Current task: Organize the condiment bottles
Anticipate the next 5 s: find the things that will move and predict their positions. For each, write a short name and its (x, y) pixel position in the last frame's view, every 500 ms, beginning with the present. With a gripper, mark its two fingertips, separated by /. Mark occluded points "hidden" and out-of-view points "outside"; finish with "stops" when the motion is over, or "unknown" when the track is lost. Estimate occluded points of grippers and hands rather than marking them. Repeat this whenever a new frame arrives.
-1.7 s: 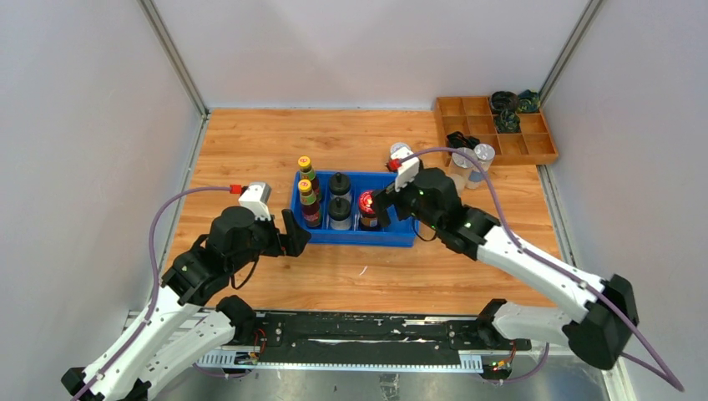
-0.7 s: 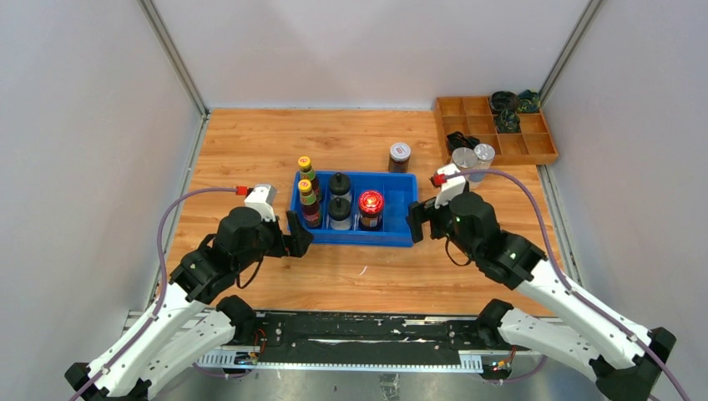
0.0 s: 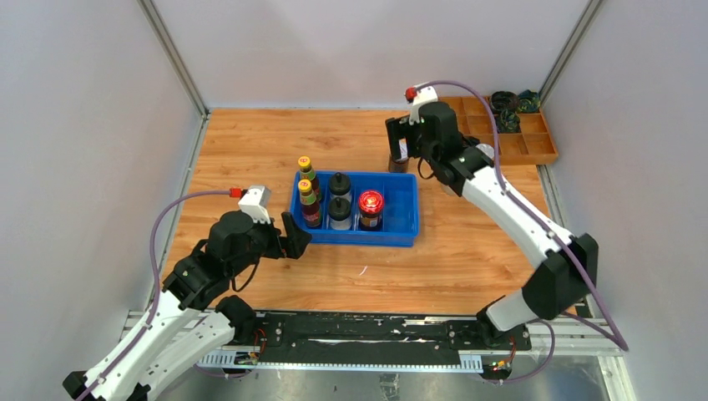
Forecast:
brown jar with white lid: (398, 158) (398, 158) (398, 158) (398, 158) (398, 158) (408, 157) (418, 155) (424, 160) (422, 177) (383, 171) (374, 175)
robot's right gripper: (392, 141)/(426, 131) (384, 133)/(413, 123) (385, 147)/(412, 138) (388, 155)/(410, 149) (392, 154)/(411, 150) (398, 148)/(418, 143) (406, 132)/(428, 127) (425, 160)/(448, 154) (415, 171)/(437, 164) (375, 166)/(396, 154) (364, 170)/(382, 157)

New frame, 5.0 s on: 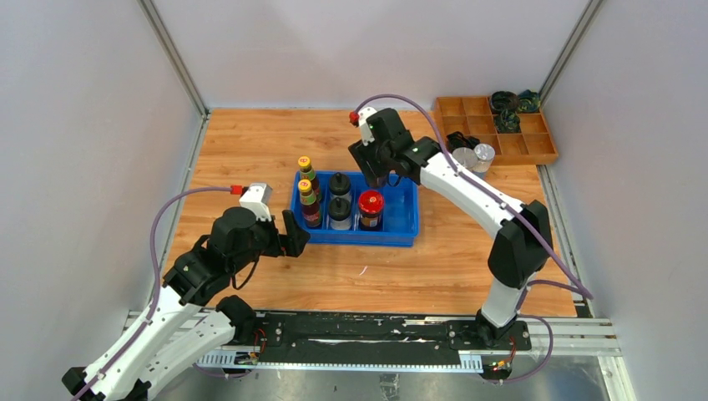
brown jar with white lid: (374, 175) (370, 173) (370, 184) (369, 187) (368, 190) stops
robot's right gripper: (364, 171)/(382, 157) (359, 169)/(377, 156) (360, 176)/(378, 164) (361, 183)/(380, 172) (358, 189)/(376, 178) (357, 193)/(375, 183) (357, 193)/(375, 182) (356, 186)/(378, 173) (363, 164)/(388, 150) (406, 206)/(432, 193) (416, 223)/(442, 212)

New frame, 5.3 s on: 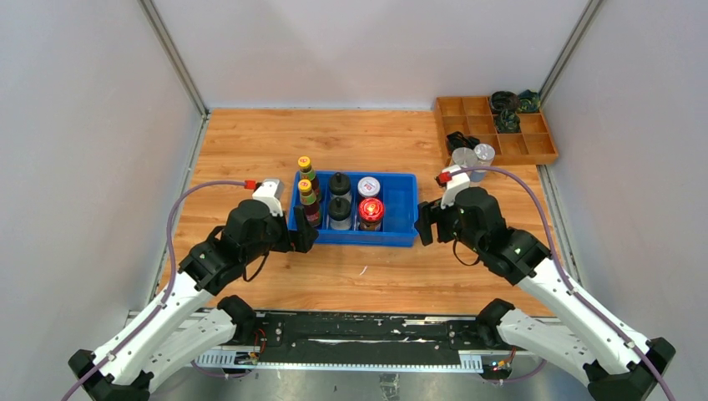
robot's right gripper: (416, 223)/(442, 212) (416, 228)/(442, 217) (416, 230)/(442, 219) (421, 232)/(447, 222) (429, 236)/(456, 228) (426, 240)/(453, 234) (422, 245)/(447, 240) (427, 244)/(453, 240) (421, 244)/(446, 239) (421, 245)/(447, 240) (433, 226)/(462, 223)

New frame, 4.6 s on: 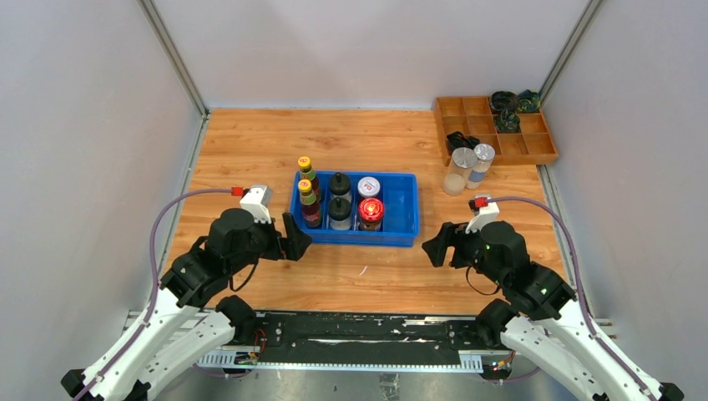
clear shaker with silver lid: (459, 171) (459, 171) (459, 171) (459, 171) (459, 171) (459, 171) (458, 173) (454, 188) (446, 219) (443, 199) (437, 172)
robot's right gripper: (424, 243)/(449, 239) (432, 218)/(463, 214) (438, 162)/(469, 163) (440, 156)/(473, 157) (451, 162)/(483, 164) (451, 161)/(475, 163) (450, 162)/(475, 165) (449, 182)/(477, 182) (439, 220)/(467, 214) (435, 191)/(465, 184) (423, 156)/(453, 148)

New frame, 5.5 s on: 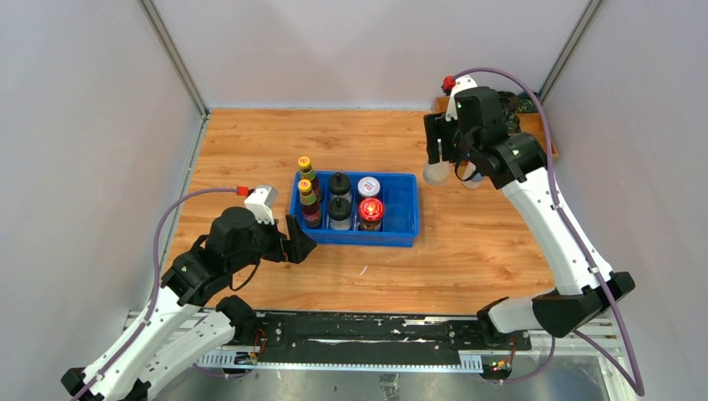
clear shaker with silver lid: (439, 161) (441, 161) (421, 164) (404, 168) (398, 174) (397, 178) (397, 181) stops
robot's right gripper: (430, 148)/(459, 142) (431, 147)/(460, 141) (412, 153)/(438, 146) (396, 156)/(420, 149) (388, 167)/(411, 157) (389, 172)/(413, 162) (387, 179)/(410, 170) (385, 178)/(408, 169) (386, 183)/(413, 173) (401, 195)/(430, 185) (426, 213)/(457, 206)

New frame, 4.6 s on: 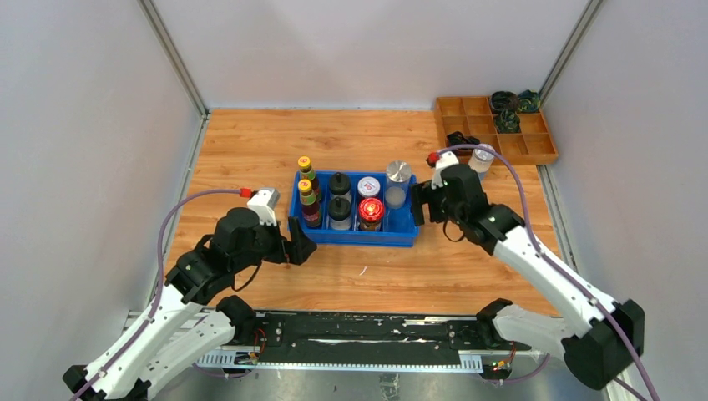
blue-labelled shaker with silver lid: (478, 166) (478, 166) (478, 166) (478, 166) (478, 166) (478, 166) (478, 166) (478, 166) (477, 168) (468, 167) (461, 198)
robot's right gripper: (412, 208)/(441, 199) (434, 211)/(466, 206) (451, 209)/(483, 210) (449, 210)/(481, 211) (449, 211)/(481, 212) (464, 167)/(497, 173) (476, 154)/(505, 161) (472, 153)/(496, 159) (473, 155)/(493, 160) (465, 146)/(489, 149) (455, 194)/(479, 191)

